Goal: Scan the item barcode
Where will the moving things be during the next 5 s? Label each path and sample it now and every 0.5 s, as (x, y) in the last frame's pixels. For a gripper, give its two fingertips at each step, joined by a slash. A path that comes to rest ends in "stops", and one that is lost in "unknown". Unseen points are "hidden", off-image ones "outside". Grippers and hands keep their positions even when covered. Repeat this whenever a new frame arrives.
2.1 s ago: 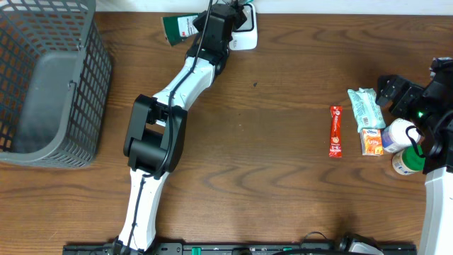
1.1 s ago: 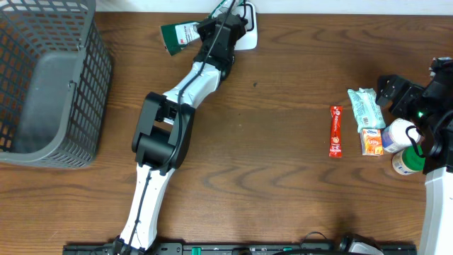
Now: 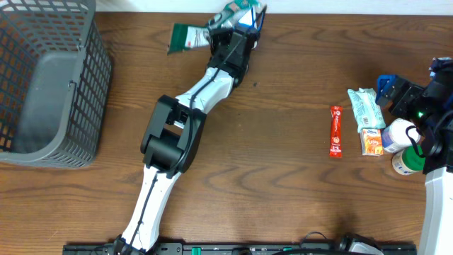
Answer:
green and white pouch: (216, 28) (216, 32) (215, 26) (230, 38) (267, 88) (302, 123) (328, 123) (312, 124) (318, 129) (340, 135) (338, 135)
red stick sachet: (335, 132) (335, 132) (335, 132) (335, 132) (335, 132) (335, 132) hidden (335, 132) (346, 133) (362, 135) (360, 137)
pale teal wipes packet: (366, 109) (366, 109) (366, 109) (366, 109) (366, 109) (366, 109) (366, 109) (366, 109) (371, 109) (377, 108) (377, 108)
robot's left gripper: (213, 32)/(213, 33) (213, 36)/(213, 37) (213, 29)/(214, 31) (211, 21)/(212, 22) (270, 92)/(271, 92) (303, 124)/(304, 124) (339, 120)/(340, 120) (300, 116)/(302, 116) (341, 132)/(342, 132) (325, 130)/(349, 132) (270, 105)/(297, 112)

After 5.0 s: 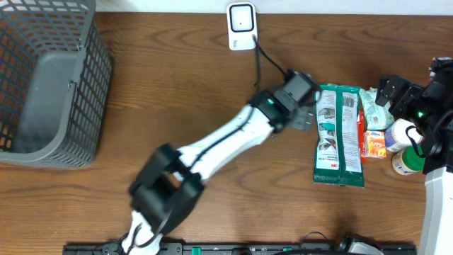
robot's left gripper: (276, 106)/(303, 113) (188, 92)/(216, 92) (159, 93)/(187, 88) stops
robot's right gripper: (381, 78)/(416, 93) (380, 78)/(415, 93) (377, 80)/(412, 94) (371, 83)/(406, 96) (344, 103)/(391, 98) (340, 144)/(388, 132) (350, 155)/(410, 143) (333, 138)/(381, 133) (324, 146)/(365, 142) stops

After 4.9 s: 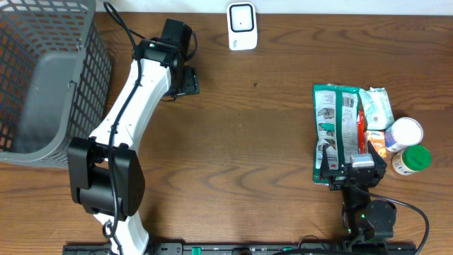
robot's left gripper: (159, 93)/(187, 88) (149, 86)/(185, 80) (75, 87)/(125, 70) (21, 202)/(75, 177) (41, 209)/(79, 183) (60, 160)/(89, 143) (93, 141)/(119, 130) (108, 150)/(133, 136) (116, 148)/(150, 141) (117, 146)/(154, 143) (117, 146)/(154, 143)

